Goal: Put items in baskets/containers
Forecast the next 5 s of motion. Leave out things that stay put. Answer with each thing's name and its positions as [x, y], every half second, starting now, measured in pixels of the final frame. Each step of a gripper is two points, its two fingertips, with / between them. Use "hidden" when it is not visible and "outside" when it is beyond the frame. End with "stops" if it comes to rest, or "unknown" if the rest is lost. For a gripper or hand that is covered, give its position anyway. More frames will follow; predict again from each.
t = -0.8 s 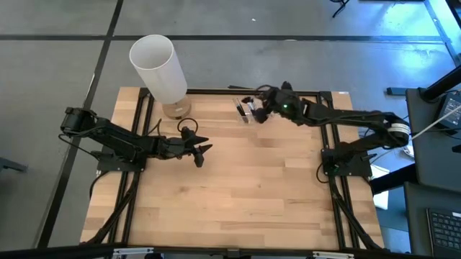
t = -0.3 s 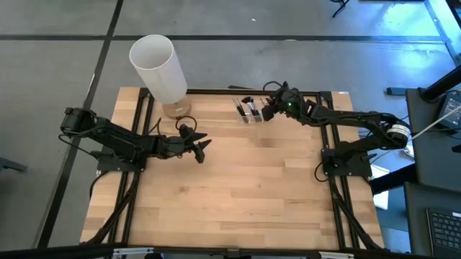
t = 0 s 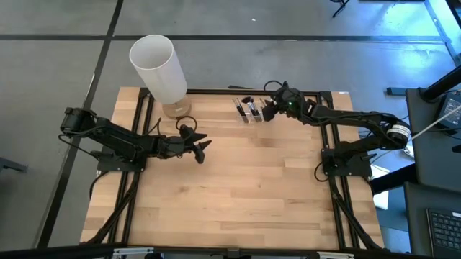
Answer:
robot's left gripper: [208, 136]/[212, 141] [203, 125]/[206, 130] [200, 125]/[200, 127] [197, 126]/[198, 128] [195, 127]/[196, 129] [191, 128]/[192, 130] [185, 129]/[185, 131] [184, 133]/[184, 135] stops
robot's right gripper: [265, 99]/[270, 96] [259, 117]/[261, 111] [285, 137]/[285, 137] [292, 146]/[292, 145] [290, 148]/[290, 148] [293, 143]/[293, 143] [294, 145]/[294, 145] [291, 152]/[291, 152] [290, 154]/[290, 154] [285, 146]/[285, 146] [289, 153]/[289, 153]

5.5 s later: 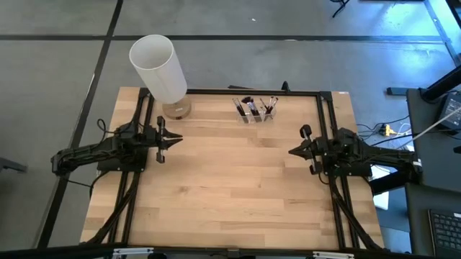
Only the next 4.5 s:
robot's right gripper: [291, 152]/[291, 152] [288, 139]/[288, 138] stops

